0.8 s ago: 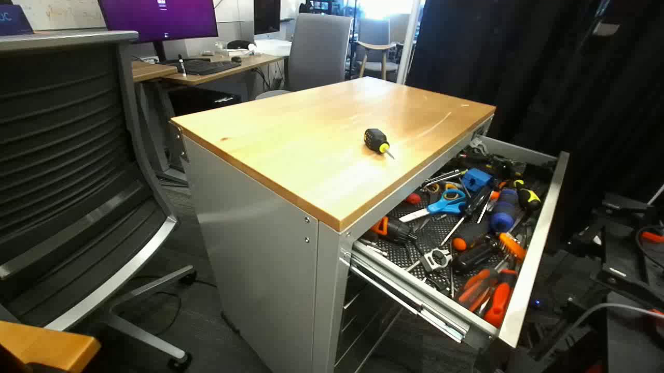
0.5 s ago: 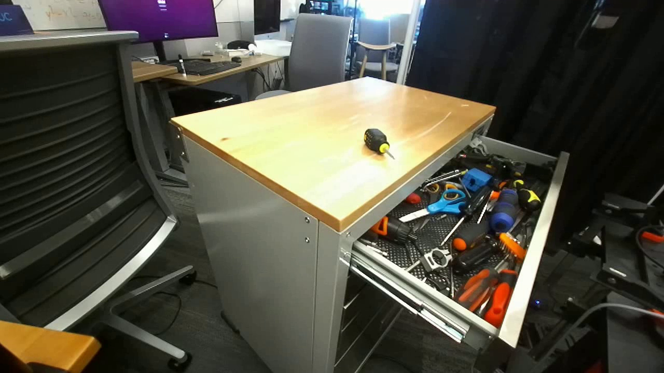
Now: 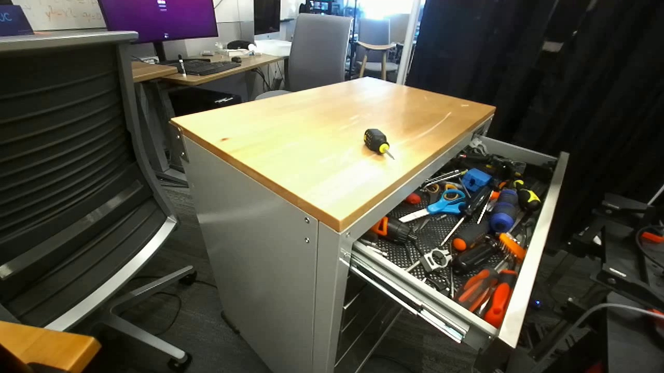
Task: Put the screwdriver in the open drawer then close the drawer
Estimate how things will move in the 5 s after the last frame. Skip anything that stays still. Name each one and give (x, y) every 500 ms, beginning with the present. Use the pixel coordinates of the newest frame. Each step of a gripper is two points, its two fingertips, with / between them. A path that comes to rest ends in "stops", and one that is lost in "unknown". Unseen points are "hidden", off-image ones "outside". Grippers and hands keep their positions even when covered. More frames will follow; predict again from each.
black and yellow stubby screwdriver: (378, 142) (378, 142) (379, 142) (381, 142) (389, 141) (432, 135) (465, 182) (482, 215) stops
gripper: (558, 39)/(540, 67) (463, 70)/(431, 95) (396, 107)/(361, 130) (391, 123)/(362, 145) (385, 133)/(372, 144) (426, 124)/(415, 139) (435, 148)/(428, 170) (436, 146)/(431, 186) (509, 145)/(502, 191) (565, 187)/(549, 230) (518, 186)/(508, 202)

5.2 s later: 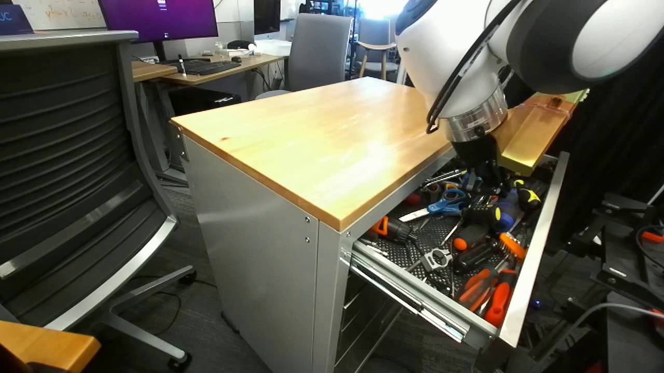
black and yellow stubby screwdriver: (481, 214) (456, 220) (431, 226) (431, 226) (431, 226) (431, 226) (420, 221) hidden hidden hidden hidden
metal tool drawer: (464, 228) (464, 228) (464, 228) (464, 228) (464, 228) (464, 228) (451, 224) (413, 211) (386, 201) (378, 197) (371, 194)
gripper: (504, 189)/(500, 195) (469, 201)/(469, 202) (406, 196)/(406, 196) (427, 190)/(427, 190) (520, 203)/(520, 204) (560, 239)/(560, 240) (552, 238)/(551, 238) (497, 215)/(497, 215) (436, 197)/(436, 198) (417, 199)/(417, 200) (433, 137)/(419, 162)

